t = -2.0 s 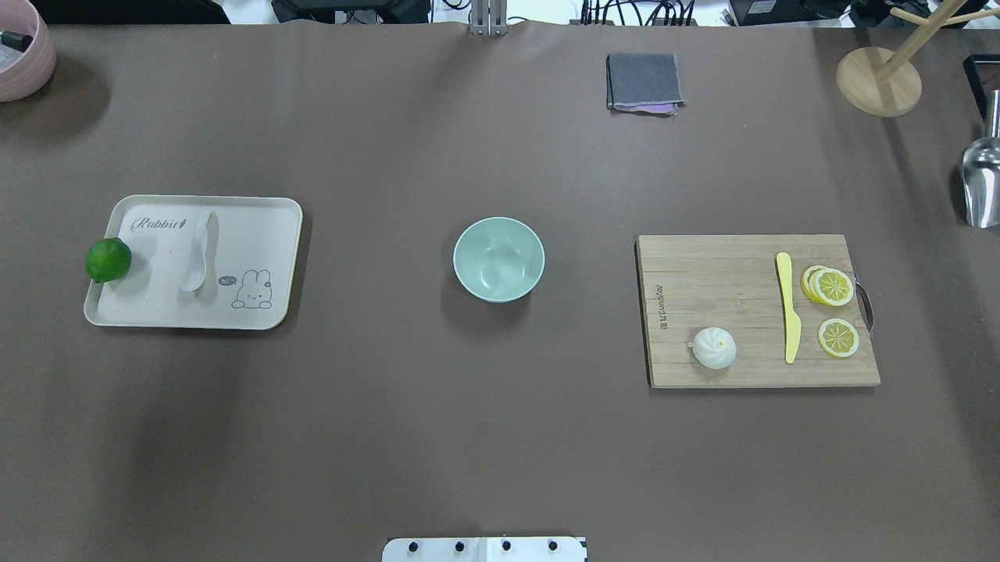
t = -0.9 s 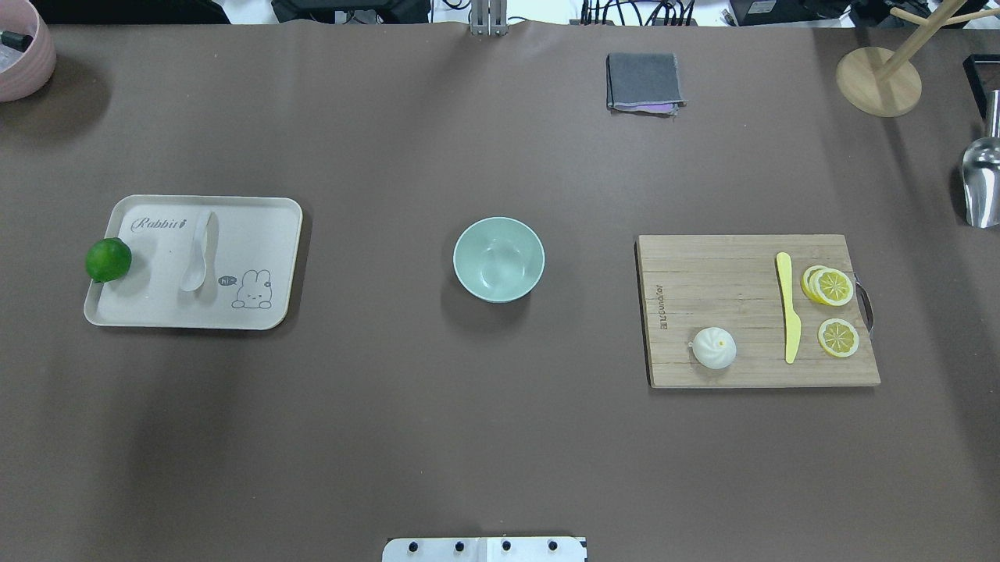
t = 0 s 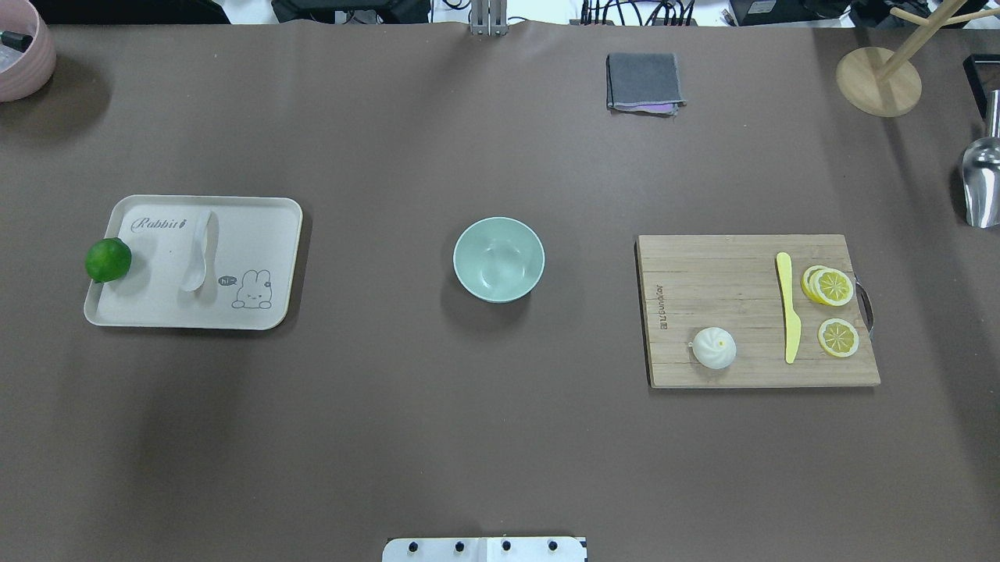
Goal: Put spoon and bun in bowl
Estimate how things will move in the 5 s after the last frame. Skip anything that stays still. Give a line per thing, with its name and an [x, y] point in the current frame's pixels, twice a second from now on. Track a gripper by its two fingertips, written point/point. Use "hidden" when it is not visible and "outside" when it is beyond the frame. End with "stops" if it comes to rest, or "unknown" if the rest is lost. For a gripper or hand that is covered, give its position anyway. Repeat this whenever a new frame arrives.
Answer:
white ceramic spoon: [198, 256] [198, 256] [198, 256] [198, 256] [198, 256] [198, 256] [198, 256] [196, 257] [192, 258] [195, 221] [230, 175]
robot's left gripper: outside outside outside [40, 103]/[101, 118] [166, 147]/[224, 155] [178, 177]/[231, 182] [169, 210]/[221, 215] [195, 236]/[231, 241] [202, 242]/[211, 244] [203, 207]/[213, 209] [241, 159]/[252, 159]
robot's right gripper: outside outside outside outside outside outside outside outside outside [939, 203]/[993, 199] [777, 253]/[835, 251]

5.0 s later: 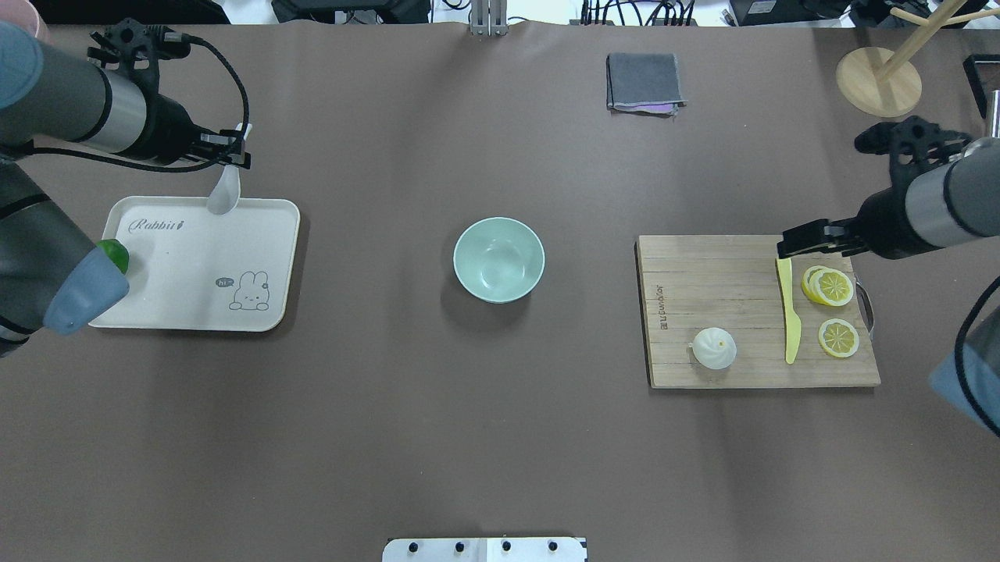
white ceramic spoon: [230, 175] [340, 193] [450, 211] [470, 222] [487, 230] [504, 239] [503, 248] stops
white steamed bun: [714, 348] [714, 348] [714, 348] [705, 332] [692, 311] [678, 289] [650, 262] [568, 243] [511, 264] stops
robot's left gripper: [241, 159]/[252, 159] [331, 150]/[342, 148] [449, 195]/[461, 193] [476, 202]/[488, 201] [501, 204]/[512, 203] [502, 211]/[515, 209] [450, 210]/[502, 207] [269, 114]/[324, 123] [95, 44]/[154, 59] [73, 46]/[132, 60] [67, 48]/[126, 61]
robot's right gripper: [777, 253]/[835, 251] [696, 320]/[754, 319] [683, 348]/[738, 345] [699, 343]/[724, 342] [693, 310]/[704, 310] [671, 286]/[679, 286] [644, 260]/[651, 260] [562, 234]/[569, 235] [509, 259]/[516, 259] [481, 259]/[520, 258] [470, 232]/[532, 228]

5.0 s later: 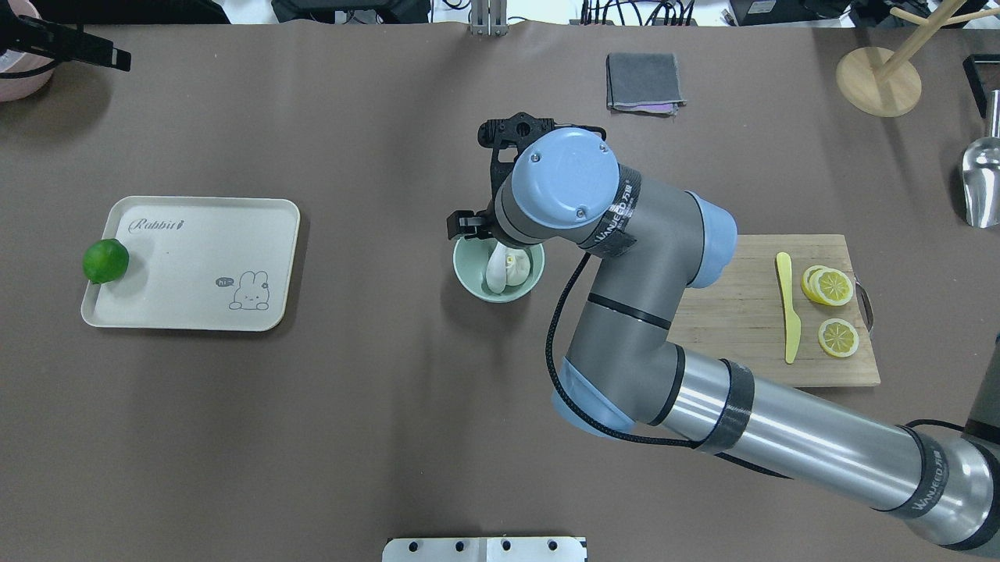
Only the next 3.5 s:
robot's left gripper: [67, 48]/[126, 61] [32, 60]/[91, 70] outside outside outside outside outside outside
robot's right gripper: [470, 232]/[532, 228] [603, 210]/[668, 197] [851, 145]/[929, 140] outside outside outside outside outside

